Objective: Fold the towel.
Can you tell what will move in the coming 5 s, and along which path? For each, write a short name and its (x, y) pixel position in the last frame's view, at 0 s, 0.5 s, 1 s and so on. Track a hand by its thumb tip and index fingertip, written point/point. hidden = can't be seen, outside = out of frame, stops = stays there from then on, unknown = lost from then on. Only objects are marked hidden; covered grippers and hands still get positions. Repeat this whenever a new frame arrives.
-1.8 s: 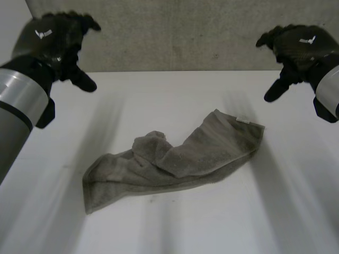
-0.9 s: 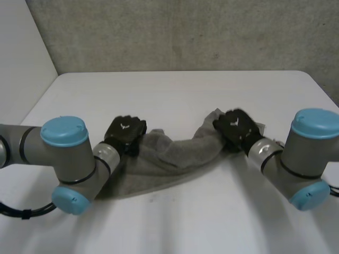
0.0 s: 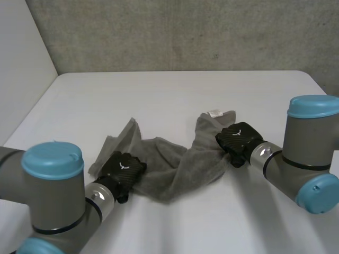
grey towel: (167, 158) (173, 159) (174, 159) (181, 131) (184, 84) (185, 35) (196, 101) (204, 158) (208, 163) stops
left robot hand: (135, 185)/(145, 168) (139, 156)/(156, 134) (142, 156)/(158, 139) (128, 109)/(142, 90) (116, 76)/(126, 56) (105, 50)/(112, 31) (108, 101)/(116, 82) (113, 144)/(123, 125) (113, 146)/(123, 125) stops
right robot hand: (230, 158)/(218, 140) (242, 154)/(231, 136) (244, 154)/(233, 136) (265, 123)/(255, 105) (268, 86)/(260, 68) (265, 51)/(259, 31) (259, 130)/(249, 109) (265, 179)/(252, 156) (279, 172)/(259, 135) (272, 205)/(253, 163) (266, 220)/(249, 178)

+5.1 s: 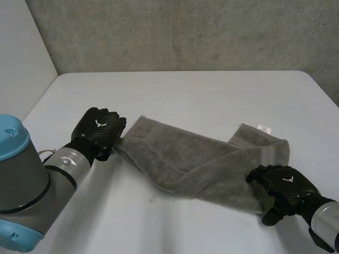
grey towel: (209, 165) (199, 156) (189, 146) (181, 123) (182, 46) (180, 118) (181, 130) (181, 129) (185, 141) (189, 147) (189, 139)
left robot hand: (113, 148)/(123, 127) (104, 131)/(114, 112) (95, 115)/(105, 98) (89, 92)/(96, 79) (70, 41)/(74, 25) (94, 140)/(102, 124) (100, 164)/(110, 147) (95, 166)/(104, 148) (80, 164)/(91, 144) (81, 148)/(92, 129) (100, 120)/(108, 105)
right robot hand: (265, 222)/(248, 180) (276, 168)/(262, 135) (288, 114)/(276, 90) (286, 79)/(276, 64) (297, 27)/(291, 21) (268, 143)/(262, 128) (277, 156)/(274, 141) (280, 154)/(278, 140) (297, 148)/(286, 128) (295, 135)/(279, 114) (268, 117)/(257, 100)

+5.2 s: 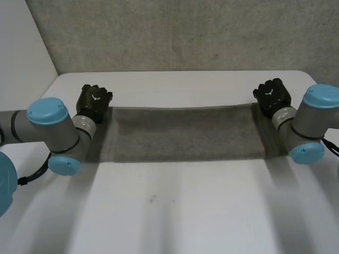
grey towel: (188, 134) (190, 138) (190, 138) (200, 139) (211, 141) (202, 145) (181, 148) (176, 148) (166, 154) stops
left robot hand: (102, 115)/(110, 98) (86, 124)/(102, 77) (100, 156)/(110, 105) (100, 157)/(111, 107) (99, 158)/(109, 106) (108, 155)/(119, 104) (124, 151)/(136, 102) (131, 162)/(143, 117) (113, 144)/(122, 92) (141, 133)/(149, 82) (146, 163)/(155, 120)
right robot hand: (265, 112)/(255, 95) (278, 119)/(270, 78) (292, 160)/(283, 141) (304, 149)/(300, 137) (280, 119)/(273, 103) (245, 119)/(234, 93) (225, 147)/(211, 111) (221, 162)/(214, 147) (160, 163)/(149, 150) (184, 146)/(169, 108) (191, 161)/(177, 123)

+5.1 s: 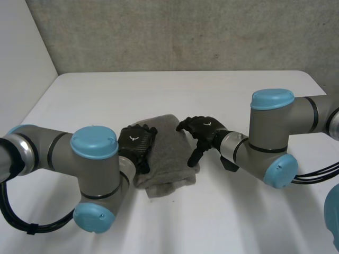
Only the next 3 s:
grey towel: (163, 155) (163, 155) (163, 155) (163, 155) (324, 147) hidden hidden
left robot hand: (146, 171)/(155, 130) (120, 86)/(128, 20) (85, 97)/(90, 26) (70, 76)/(74, 7) (83, 85)/(86, 17) (82, 87)/(85, 16) (83, 88)/(87, 17)
right robot hand: (190, 165)/(177, 130) (233, 68)/(229, 12) (280, 83)/(281, 26) (257, 95)/(254, 39) (259, 95)/(255, 39) stops

